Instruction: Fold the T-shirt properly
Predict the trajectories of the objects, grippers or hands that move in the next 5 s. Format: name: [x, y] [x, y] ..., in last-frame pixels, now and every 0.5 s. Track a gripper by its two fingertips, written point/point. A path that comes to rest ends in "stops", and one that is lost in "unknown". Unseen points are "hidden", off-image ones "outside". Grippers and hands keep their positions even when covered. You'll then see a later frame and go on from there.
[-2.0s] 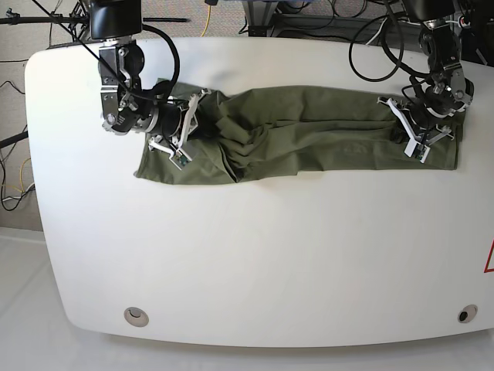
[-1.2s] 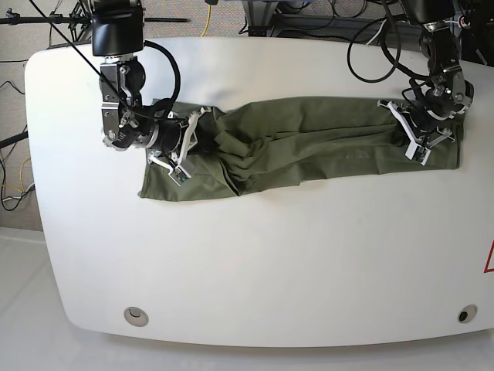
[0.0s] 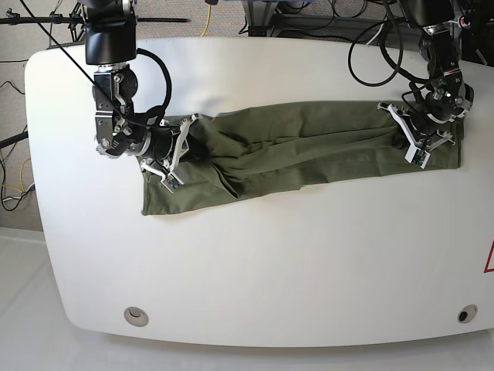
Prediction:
olive green T-shirt: [294, 151] [294, 154] [294, 155] [294, 155] [294, 155] [294, 156] [294, 156] [294, 157] [289, 157] [286, 156] [281, 153]
robot's left gripper: [397, 152]/[396, 152] [397, 159]/[397, 159] [398, 156]/[398, 156] [404, 160]/[404, 159] [401, 155]/[400, 155] [403, 158]/[402, 157] [410, 161]/[409, 161] [413, 172]/[413, 171] [442, 175]/[441, 175] [457, 171]/[455, 170] [440, 158]/[439, 158]
robot's right gripper: [200, 152]/[199, 152] [198, 155]/[198, 155] [197, 156]/[197, 156] [198, 156]/[197, 156] [197, 157]/[197, 158] [196, 159]/[196, 159] [196, 159]/[196, 159] [195, 160]/[195, 160] [186, 161]/[186, 161] [185, 160]/[184, 160] [183, 154]/[183, 154]

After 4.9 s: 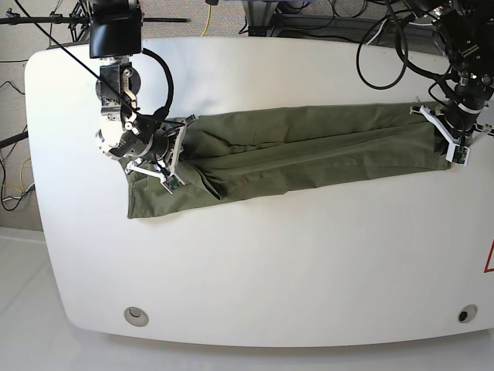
robot's left gripper: [441, 159]/[440, 158] [442, 163]/[441, 162] [443, 159]/[442, 159] [447, 143]/[446, 143] [453, 145]/[452, 145] [450, 159]/[449, 159] [465, 166]/[464, 166] [468, 152]/[444, 151] [464, 147]/[440, 146] [456, 140]/[432, 141] [452, 137]/[428, 139]
robot's right gripper: [183, 155]/[183, 155] [183, 155]/[183, 155] [184, 156]/[183, 156] [184, 152]/[183, 153] [192, 149]/[191, 150] [205, 144]/[204, 145] [213, 139]/[212, 140] [207, 143]/[201, 147] [208, 146]/[202, 149] [210, 140]/[205, 144] [208, 140]/[203, 143]

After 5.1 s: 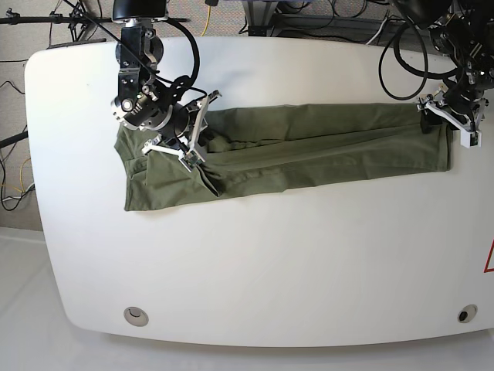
olive green T-shirt: [276, 150] [274, 151] [272, 154] [272, 155] [272, 155] [272, 155] [272, 155] [272, 155] [272, 155] [272, 155] [270, 158]
robot's left gripper: [451, 134]/[427, 137] [447, 140]/[424, 144] [445, 150]/[424, 155] [445, 148]/[423, 151] [445, 149]/[423, 153] [444, 151]/[422, 155] [447, 151]/[425, 154] [447, 147]/[425, 150] [446, 147]/[424, 151] [448, 147]/[425, 151] [449, 157]/[428, 162]
robot's right gripper: [208, 140]/[203, 144] [208, 141]/[203, 144] [207, 141]/[202, 144] [214, 145]/[209, 149] [211, 144]/[206, 148] [223, 141]/[218, 145] [234, 142]/[229, 146] [219, 153]/[214, 156] [224, 148]/[219, 151] [230, 146]/[225, 150] [215, 158]/[212, 161]

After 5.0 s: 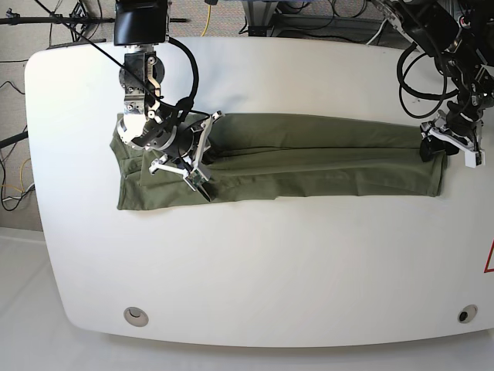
robot's left gripper: [449, 156]/[428, 162] [453, 157]/[432, 161] [451, 158]/[430, 162] [450, 159]/[428, 164] [448, 160]/[431, 164] [448, 162]/[427, 166] [446, 164]/[427, 168] [435, 166]/[432, 166] [425, 173]/[423, 173] [426, 171]/[424, 171] [438, 191]/[436, 190]
robot's right gripper: [215, 157]/[211, 160] [218, 152]/[215, 154] [223, 147]/[220, 149] [217, 153]/[214, 155] [219, 150]/[216, 152] stops

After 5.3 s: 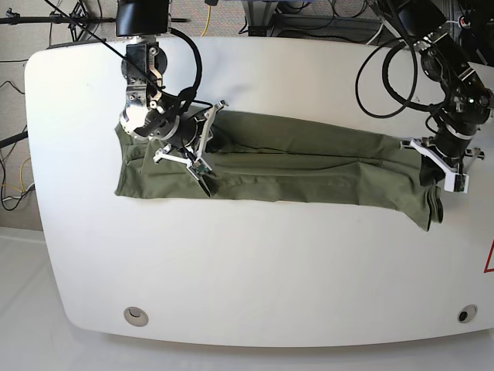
olive green T-shirt: [274, 160] [263, 159] [253, 158] [243, 158] [239, 157] [235, 156] stops
robot's left gripper: [429, 192]/[426, 191] [382, 184]/[379, 183] [355, 188]/[352, 187] [324, 196]/[321, 195] [299, 189]/[297, 188] [279, 189]/[277, 187] [281, 187]/[279, 186] [276, 186]/[274, 185] [266, 190]/[251, 179] [278, 195]/[254, 180] [286, 198]/[262, 182]

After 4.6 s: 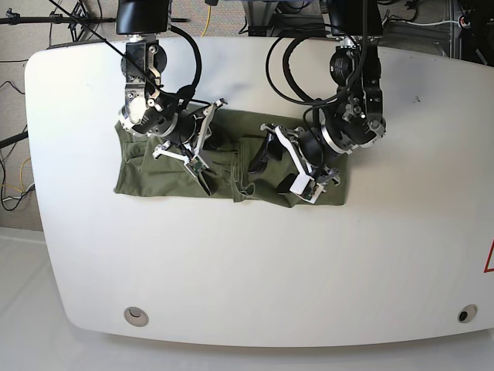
olive green T-shirt: [232, 156] [232, 156] [232, 156] [232, 156] [233, 156] [234, 156] [234, 156] [234, 156] [230, 153] [223, 149] [222, 150]
robot's left gripper: [278, 195]/[254, 179] [289, 199]/[265, 183] [290, 185]/[269, 169] [291, 175]/[269, 158] [296, 179]/[277, 164] [304, 167]/[303, 166] [306, 160]/[302, 157] [313, 164]/[309, 161] [317, 163]/[313, 161] [311, 156]/[306, 154] [312, 158]/[308, 155]
robot's right gripper: [216, 143]/[215, 143] [216, 143]/[215, 143] [216, 143]/[216, 143] [217, 142]/[216, 143] [218, 142]/[218, 143] [218, 141]/[218, 142] [217, 141]/[217, 141] [218, 140]/[217, 141] [214, 141]/[213, 141] [157, 161]/[143, 165] [157, 155]/[140, 159]

